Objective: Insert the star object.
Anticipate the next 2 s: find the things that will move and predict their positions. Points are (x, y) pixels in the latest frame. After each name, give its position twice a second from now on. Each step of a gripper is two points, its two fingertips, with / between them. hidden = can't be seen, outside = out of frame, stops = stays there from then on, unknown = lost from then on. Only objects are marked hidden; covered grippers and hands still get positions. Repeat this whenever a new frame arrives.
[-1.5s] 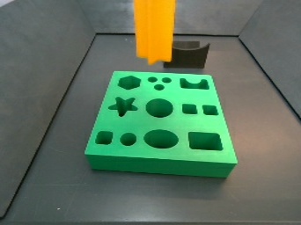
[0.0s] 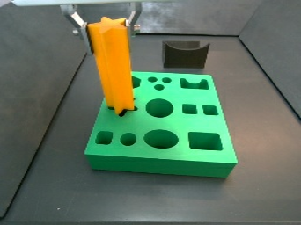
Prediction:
orange star peg: (114, 67) (117, 67) (117, 71) (118, 80) (118, 90)
robot gripper: (91, 54)/(130, 49) (95, 54)/(133, 50) (95, 60)/(134, 55) (97, 72)/(134, 67) (100, 85)/(135, 81)

